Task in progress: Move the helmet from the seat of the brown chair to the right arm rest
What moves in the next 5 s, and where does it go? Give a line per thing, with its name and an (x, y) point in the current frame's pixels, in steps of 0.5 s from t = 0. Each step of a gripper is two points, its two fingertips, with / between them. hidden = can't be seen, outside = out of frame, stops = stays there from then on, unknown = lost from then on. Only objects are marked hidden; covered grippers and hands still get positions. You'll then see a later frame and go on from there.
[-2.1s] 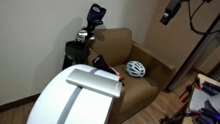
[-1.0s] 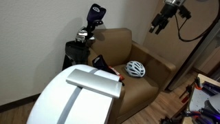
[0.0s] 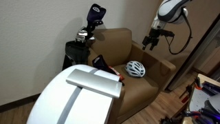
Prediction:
gripper: (151, 50)/(144, 50) (147, 61)/(140, 61) (144, 60)/(137, 60) (140, 64)/(133, 65) (141, 62)/(134, 64) (141, 63)/(134, 64) (142, 62)/(135, 62) (143, 63)/(136, 63) (144, 63)/(137, 63) (145, 65)/(138, 65) (145, 65)/(138, 65)

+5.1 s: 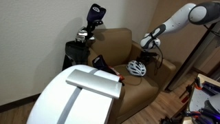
white bicycle helmet: (136, 69) (136, 69) (136, 69) (136, 69) (136, 69) (136, 69) (136, 68) (136, 65) (139, 59) (146, 52) (151, 53)
gripper: (145, 65)/(138, 65) (144, 65)/(139, 65) (143, 63)/(138, 64) (144, 63)/(137, 63) (144, 62)/(138, 62) (143, 64)/(137, 64) (142, 64)/(137, 64) (142, 61)/(137, 61) (145, 54)/(140, 54) (151, 47)/(146, 47) (159, 42)/(153, 42)

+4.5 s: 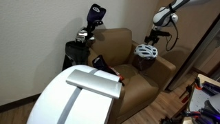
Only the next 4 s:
white bicycle helmet: (146, 52) (151, 53) (156, 54) (161, 55) stops
gripper: (152, 47)/(146, 46) (160, 42)/(154, 42) (167, 45)/(161, 45) (168, 50)/(162, 50) (168, 51)/(162, 51) (169, 51)/(162, 51) (172, 48)/(164, 48) (173, 44)/(166, 44) (167, 41)/(161, 40)

